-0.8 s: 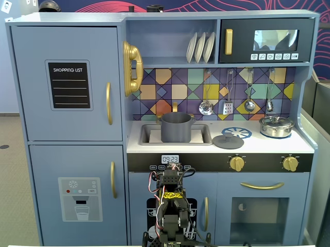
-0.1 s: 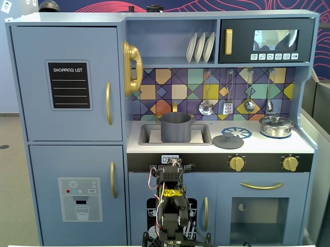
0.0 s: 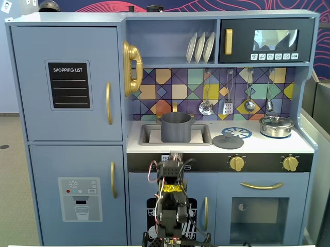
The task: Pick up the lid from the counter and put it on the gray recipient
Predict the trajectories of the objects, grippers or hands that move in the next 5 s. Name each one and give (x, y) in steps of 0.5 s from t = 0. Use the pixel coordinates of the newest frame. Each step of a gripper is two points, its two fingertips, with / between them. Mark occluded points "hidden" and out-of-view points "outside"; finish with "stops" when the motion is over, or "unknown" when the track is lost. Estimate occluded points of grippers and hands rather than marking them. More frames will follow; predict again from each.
gray pot lid: (228, 142) (228, 142) (228, 142) (228, 142) (228, 142) (228, 142) (226, 139) (205, 125) (184, 111) (178, 115) (178, 116)
black robot gripper: (174, 167)/(177, 167) (195, 153)/(203, 152) (214, 142)/(226, 141) (220, 141)/(232, 141) (224, 139)/(237, 140) (226, 137)/(236, 139) (223, 134)/(229, 134) (202, 120)/(208, 120) (181, 106)/(187, 107) (175, 110)/(180, 110) (174, 110)/(180, 111)

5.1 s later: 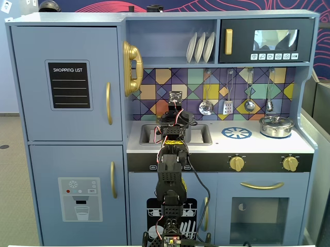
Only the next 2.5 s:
black robot gripper: (174, 111)/(180, 111) (174, 111)/(183, 111) (173, 113)/(184, 114) (172, 130)/(181, 130) (172, 161)/(178, 161) (173, 177)/(177, 177)

